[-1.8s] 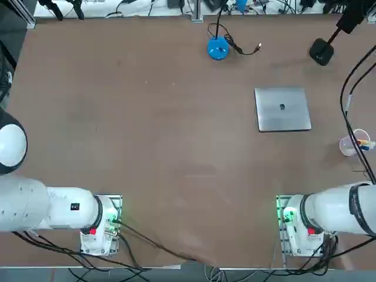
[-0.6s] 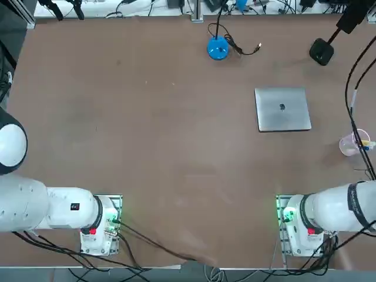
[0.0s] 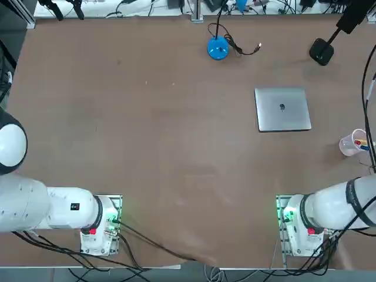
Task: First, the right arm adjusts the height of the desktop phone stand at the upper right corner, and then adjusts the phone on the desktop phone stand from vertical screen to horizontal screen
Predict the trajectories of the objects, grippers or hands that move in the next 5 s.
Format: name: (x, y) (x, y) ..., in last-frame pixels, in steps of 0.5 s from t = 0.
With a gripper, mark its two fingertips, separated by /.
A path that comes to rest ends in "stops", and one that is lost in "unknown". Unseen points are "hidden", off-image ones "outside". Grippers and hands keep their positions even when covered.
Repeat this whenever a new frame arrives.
black smartphone: (354, 15) (354, 15) (354, 15) (354, 15) (354, 15) (354, 15) (354, 15) (354, 15) (354, 15) (351, 19) (345, 28)
right gripper: outside outside outside outside outside outside outside outside outside (350, 4)/(361, 8) (344, 11)/(355, 16)

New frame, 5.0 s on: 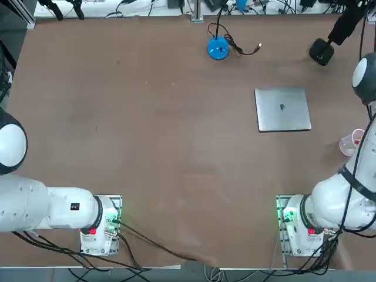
black smartphone: (345, 28) (341, 33) (340, 34) (339, 35) (339, 35) (339, 35) (339, 35) (339, 35) hidden hidden hidden
right gripper: (344, 11)/(355, 16) (341, 17)/(352, 22) (341, 18)/(351, 23) (340, 19)/(351, 24) (340, 18)/(354, 23) (339, 14)/(357, 17) (329, 11)/(349, 10) (320, 12)/(341, 12) (320, 16)/(341, 18) (321, 19)/(341, 25) (327, 24)/(347, 33)

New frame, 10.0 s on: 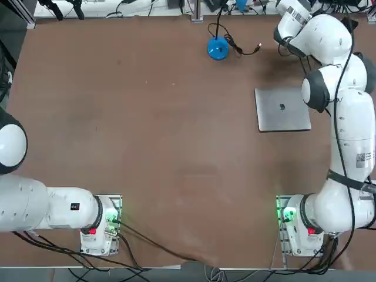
right gripper: (335, 28)/(347, 38) (334, 29)/(348, 37) (333, 30)/(348, 36) (332, 32)/(348, 34) (332, 35)/(348, 32) (333, 37)/(346, 31) (334, 38)/(345, 30) stops

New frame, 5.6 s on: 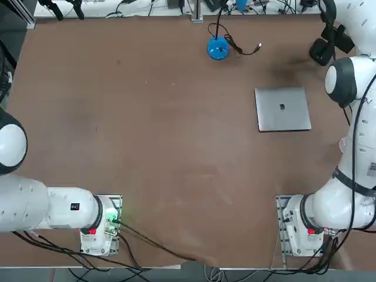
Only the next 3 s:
right gripper: (334, 39)/(343, 26) (334, 32)/(344, 22) (334, 29)/(344, 21) (331, 16)/(345, 9) outside outside outside

